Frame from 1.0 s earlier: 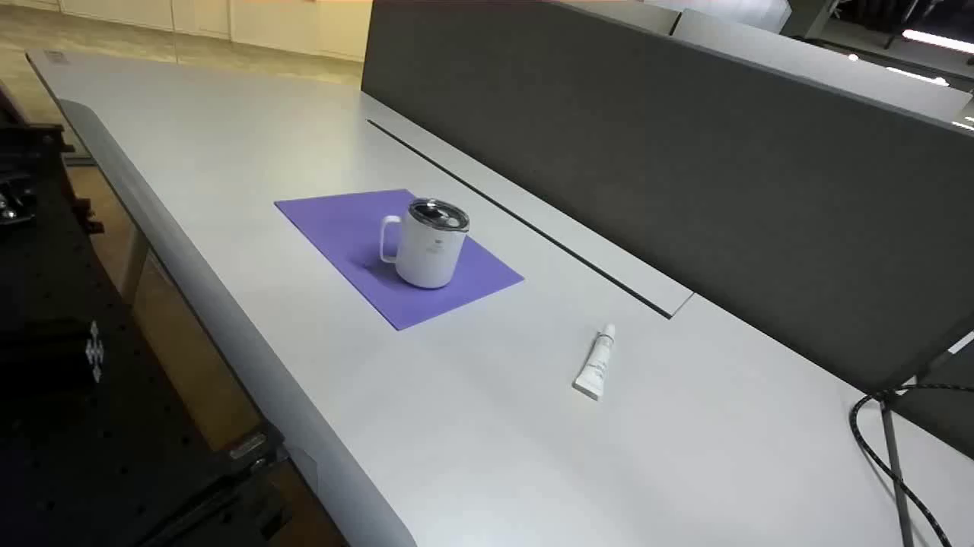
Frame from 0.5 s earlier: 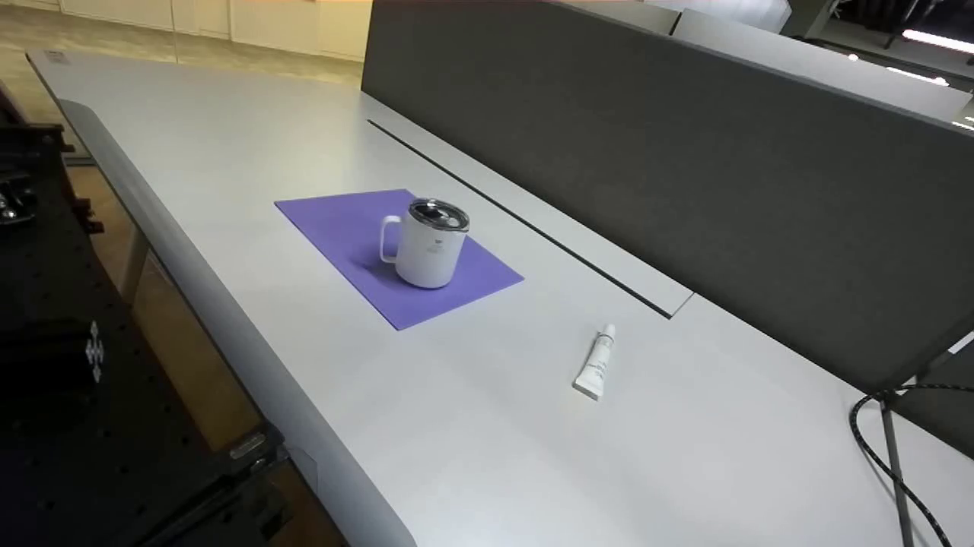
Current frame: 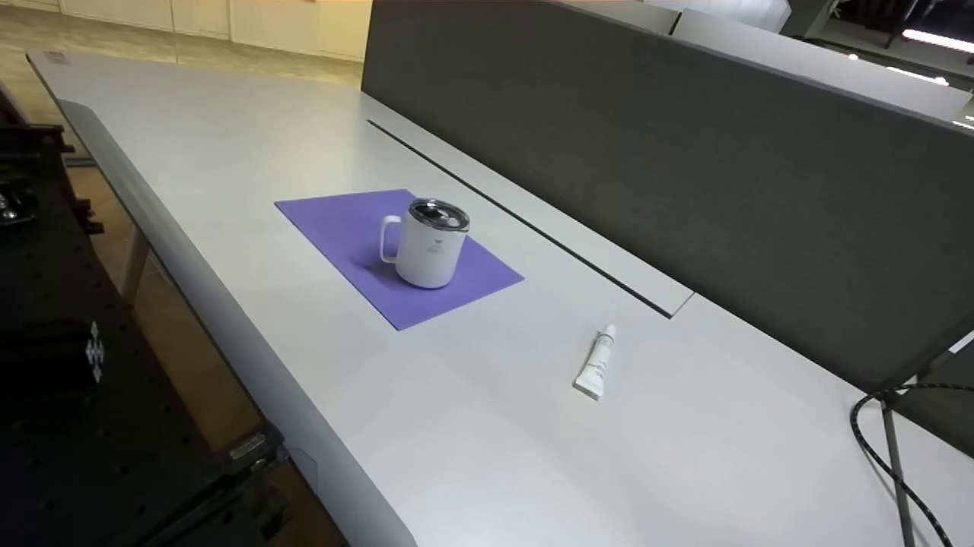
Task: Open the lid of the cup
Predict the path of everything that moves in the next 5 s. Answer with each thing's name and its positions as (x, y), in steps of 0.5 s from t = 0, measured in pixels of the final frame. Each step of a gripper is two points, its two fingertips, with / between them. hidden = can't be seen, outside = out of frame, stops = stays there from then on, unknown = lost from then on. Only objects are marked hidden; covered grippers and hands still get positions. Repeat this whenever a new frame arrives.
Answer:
black robot gripper: outside outside (490, 8)/(498, 11) (492, 8)/(500, 11) (479, 35)/(487, 38) (442, 106)/(450, 109) (442, 108)/(450, 111) (440, 152)/(448, 154) (432, 191)/(439, 193) (428, 210)/(434, 212) (431, 214)/(437, 215)

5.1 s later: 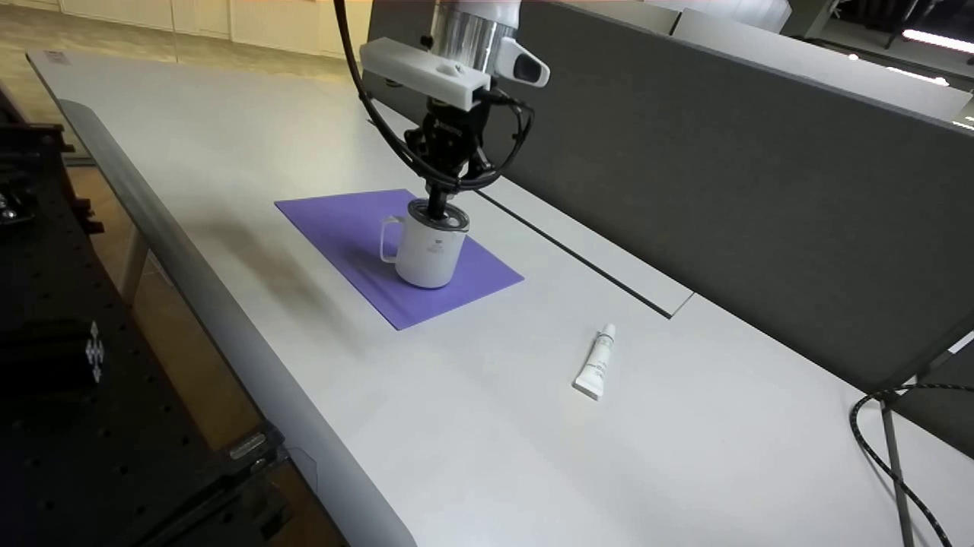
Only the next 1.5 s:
black robot gripper: (432, 214)/(438, 216) (438, 203)/(444, 204) (451, 146)/(468, 154) (461, 87)/(495, 103)

